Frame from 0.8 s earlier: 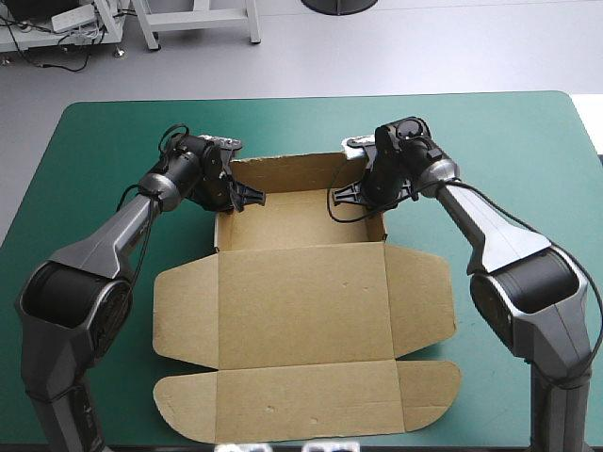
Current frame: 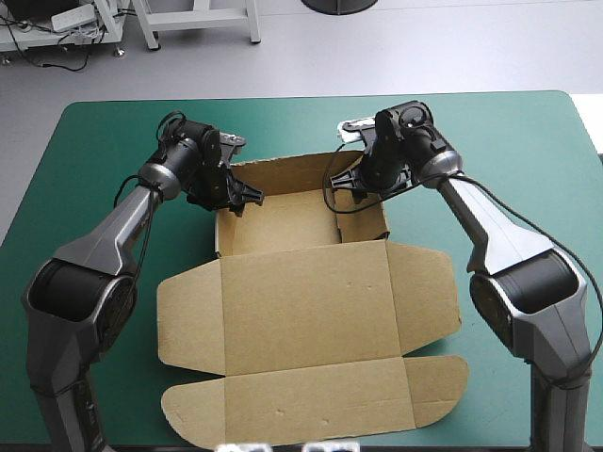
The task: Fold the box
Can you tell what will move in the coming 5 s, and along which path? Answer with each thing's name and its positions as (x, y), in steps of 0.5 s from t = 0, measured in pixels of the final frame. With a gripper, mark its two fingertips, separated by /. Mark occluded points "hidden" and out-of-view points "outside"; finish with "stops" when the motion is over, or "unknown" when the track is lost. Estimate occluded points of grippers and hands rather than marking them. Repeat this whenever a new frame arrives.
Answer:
open brown cardboard box: (309, 305) (309, 305) (309, 305) (309, 305) (309, 305) (337, 300) (413, 247) (493, 230) (511, 234) stops
left gripper: (207, 208)/(239, 214) (191, 224)/(220, 248) (175, 239)/(200, 281) (162, 250)/(184, 308) stops
right gripper: (357, 202)/(387, 197) (359, 191)/(386, 191) (360, 181)/(385, 185) (360, 179)/(384, 185) (358, 208)/(384, 204) (388, 201)/(399, 200) (482, 156)/(488, 156) (588, 163)/(592, 165) outside outside outside

